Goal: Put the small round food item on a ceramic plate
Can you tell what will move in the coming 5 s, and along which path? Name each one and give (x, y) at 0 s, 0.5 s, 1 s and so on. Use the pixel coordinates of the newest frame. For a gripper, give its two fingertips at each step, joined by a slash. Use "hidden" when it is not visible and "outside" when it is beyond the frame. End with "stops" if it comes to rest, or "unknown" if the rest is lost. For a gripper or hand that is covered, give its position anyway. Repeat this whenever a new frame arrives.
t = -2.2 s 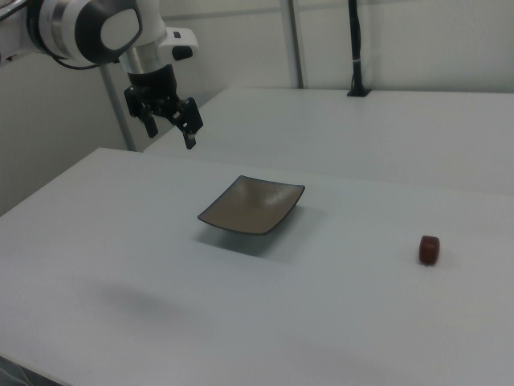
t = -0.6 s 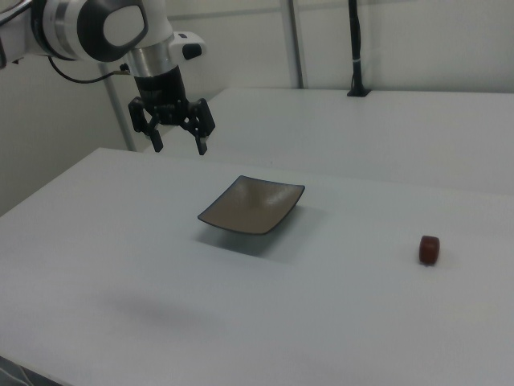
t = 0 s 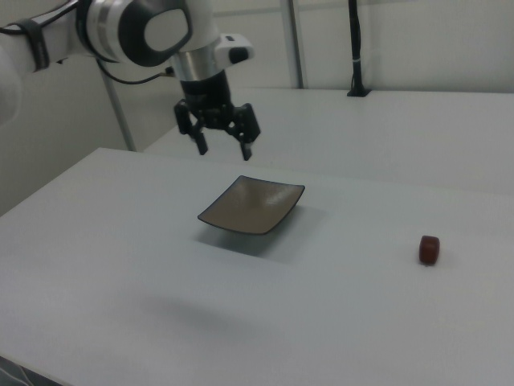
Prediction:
small dark red round food item: (429, 250) (429, 250) (429, 250) (429, 250) (429, 250) (428, 250) (427, 249) (421, 232) (411, 203) (367, 167) (312, 153)
gripper: (247, 159)/(206, 154) (339, 145)/(298, 142) (403, 158)/(361, 154) (431, 205)/(391, 197) (446, 236)/(407, 226) (447, 247)/(411, 238) (441, 250)/(418, 245) (432, 248)/(428, 247) (427, 215)/(423, 215) (375, 163)/(371, 163) (301, 146)/(297, 146)

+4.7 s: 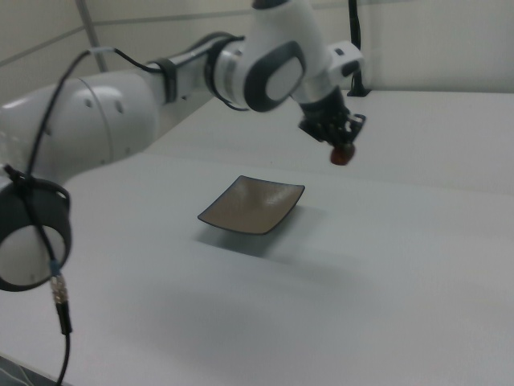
small dark red round food item: (343, 153) (293, 153) (243, 153) (249, 162) (253, 175) (253, 187) (252, 196) (252, 205) stops
gripper: (346, 153)/(342, 152) (282, 146)/(278, 146) (244, 153)/(240, 153) (253, 161)/(250, 160) (257, 175)/(254, 175) (258, 189)/(254, 189) (261, 205)/(257, 204) (265, 208)/(252, 206) (272, 207)/(243, 203) (271, 195)/(241, 191) (244, 156)/(211, 153)

